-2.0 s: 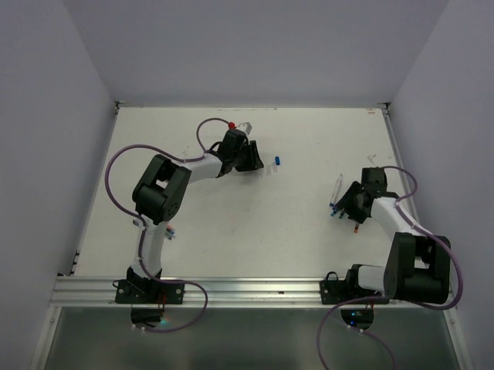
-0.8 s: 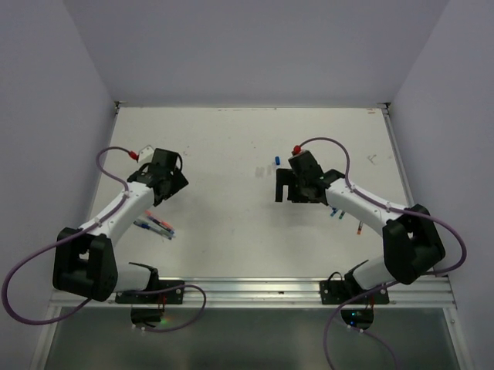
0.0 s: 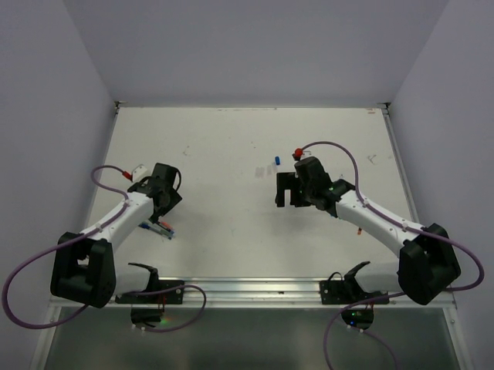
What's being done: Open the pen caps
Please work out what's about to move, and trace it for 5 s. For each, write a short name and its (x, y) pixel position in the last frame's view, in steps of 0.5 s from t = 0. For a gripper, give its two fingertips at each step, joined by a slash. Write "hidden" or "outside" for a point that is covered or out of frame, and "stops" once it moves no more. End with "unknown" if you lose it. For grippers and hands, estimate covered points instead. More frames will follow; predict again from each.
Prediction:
orange pen: (158, 220) (158, 220) (158, 220) (158, 220) (161, 217) (165, 209) (193, 193) (227, 175) (240, 170) stops
clear pinkish pen cap: (170, 227) (170, 227) (170, 227) (170, 227) (172, 225) (176, 218) (200, 206) (230, 193) (243, 189) stops
robot's left gripper: (156, 215)/(171, 202) (156, 224)/(171, 211) (156, 223)/(172, 210) (157, 221)/(172, 208) (158, 220)/(173, 208) (167, 209)/(167, 209) (190, 190)/(190, 190) (232, 172)/(232, 172) (241, 175)/(241, 175) (242, 176)/(242, 176) (243, 179)/(243, 179)
robot's right gripper: (277, 200)/(302, 198) (277, 199)/(302, 198) (277, 200)/(302, 198) (277, 200)/(302, 198) (277, 202)/(302, 200) (278, 202)/(303, 200) (272, 203)/(297, 201) (254, 199)/(267, 197) (242, 199)/(250, 197) (239, 198)/(245, 197) (238, 195)/(240, 195)

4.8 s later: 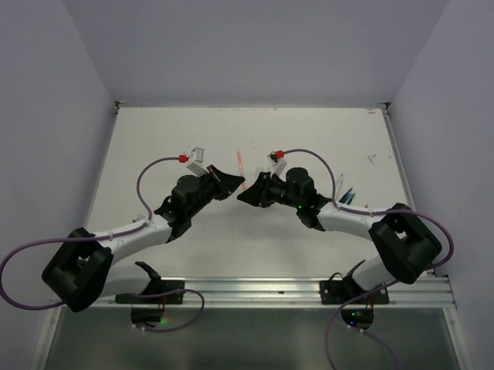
orange pen: (242, 171) (240, 173) (240, 174) (241, 176) (242, 175) (242, 175) (243, 175) (237, 177) (237, 177) (255, 185) (301, 197)
robot's left gripper: (243, 178)/(243, 178) (239, 180)/(244, 179) (243, 170)/(243, 170) (240, 172)/(240, 172) (233, 167)/(233, 167) (227, 163)/(227, 163) (244, 167)/(244, 167) (235, 171)/(236, 171) (237, 173)/(237, 173) (253, 178)/(253, 178) (308, 196)/(308, 196)
robot's right gripper: (238, 196)/(241, 195) (238, 196)/(239, 196) (236, 198)/(237, 197) (241, 200)/(242, 199) (248, 213)/(250, 212) (282, 209)/(284, 209) (312, 194)/(314, 194) (284, 179)/(286, 179) (273, 169)/(282, 170) (281, 164)/(295, 166) (316, 153)/(334, 159)

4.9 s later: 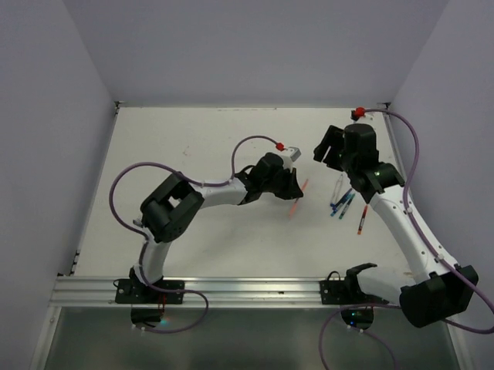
orange pen: (299, 197) (325, 197) (329, 201) stops
robot's left gripper: (302, 194)/(302, 194) (330, 191)/(330, 191) (326, 195)/(330, 196) (304, 194)/(316, 196) (255, 175)/(268, 175) (216, 171)/(229, 170) (210, 178)/(222, 177) (207, 179)/(220, 178) (204, 181)/(216, 180) (178, 192)/(189, 188) (168, 208)/(179, 203)
robot's right gripper: (316, 149)/(334, 155) (319, 162)/(337, 168) (321, 162)/(339, 168) (319, 165)/(337, 172) (310, 172)/(321, 176) (309, 181)/(315, 183) (311, 186)/(317, 189) (311, 188)/(318, 190) (312, 183)/(313, 184) (287, 172)/(287, 172) (271, 169)/(279, 171)

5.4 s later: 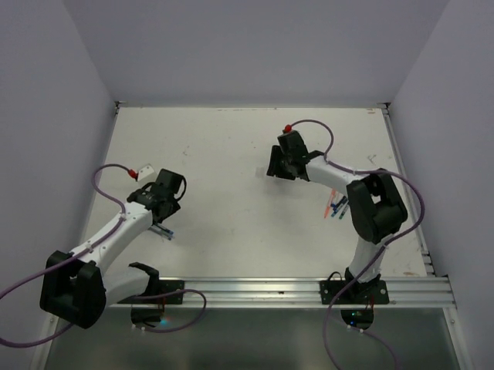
blue pen: (158, 224) (158, 224) (158, 224) (159, 222) (162, 215) (178, 198) (206, 175) (217, 175) (228, 174) (235, 176) (237, 181)
clear pen cap: hidden hidden hidden hidden hidden hidden (202, 157) (213, 158) (225, 159) (231, 161) (232, 165)
robot's left gripper: (160, 213)/(169, 207) (157, 224)/(165, 218) (156, 223)/(164, 217) (157, 222)/(164, 216) (159, 217)/(162, 215) (179, 196)/(179, 196) (220, 181)/(220, 181) (236, 181)/(237, 181) (238, 180)/(238, 180) (232, 182)/(239, 179) (220, 165)/(232, 161)
robot's right gripper: (268, 173)/(279, 175) (270, 176)/(286, 179) (270, 173)/(291, 175) (272, 174)/(293, 176) (276, 171)/(296, 173) (268, 176)/(291, 177) (245, 185)/(256, 185) (234, 194)/(239, 193) (232, 198)/(235, 198) (235, 199)/(236, 199) (237, 203)/(238, 203)

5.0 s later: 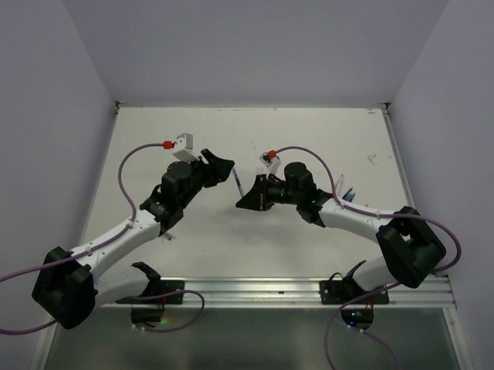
blue pen: (237, 181) (238, 185) (244, 195) (282, 195) (313, 195) (319, 199) (322, 199) (323, 200) (323, 200) (323, 200) hidden
clear pen cap: (232, 166) (234, 170) hidden hidden hidden hidden (252, 177) stops
robot's left gripper: (220, 165)/(233, 162) (227, 168)/(236, 166) (238, 164)/(239, 163) (234, 164)/(235, 164) (245, 181)/(245, 181) (250, 178)/(252, 178) (252, 175)/(257, 175) (249, 174)/(259, 173) (239, 171)/(253, 170) (185, 188)/(198, 181) (163, 221)/(174, 212)
robot's right gripper: (237, 204)/(238, 204) (236, 207)/(237, 206) (242, 209)/(243, 209) (272, 216)/(274, 216) (308, 208)/(310, 209) (314, 211)/(316, 212) (314, 209)/(318, 211) (315, 210)/(319, 211) (320, 201)/(328, 204) (290, 200)/(303, 200) (282, 204)/(294, 203)

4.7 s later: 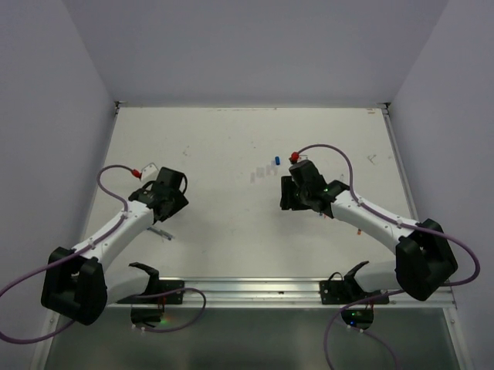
translucent green pen: (158, 230) (158, 230) (158, 230) (159, 229) (160, 227) (161, 227) (162, 224) (164, 218) (177, 197) (211, 183) (234, 181)
robot's left gripper: (168, 211)/(181, 203) (160, 230)/(171, 220) (159, 233)/(169, 223) (160, 232)/(170, 222) (160, 228)/(170, 219) (160, 225)/(170, 216) (161, 226)/(171, 217) (165, 219)/(170, 215) (175, 206)/(175, 206) (213, 187)/(213, 187) (236, 189)/(236, 189)
robot's right gripper: (281, 204)/(294, 203) (282, 206)/(294, 205) (283, 206)/(295, 206) (282, 207)/(295, 206) (283, 207)/(295, 206) (283, 207)/(295, 206) (283, 207)/(295, 206) (283, 207)/(295, 207) (283, 208)/(295, 207) (258, 206)/(267, 205) (245, 200)/(252, 200)

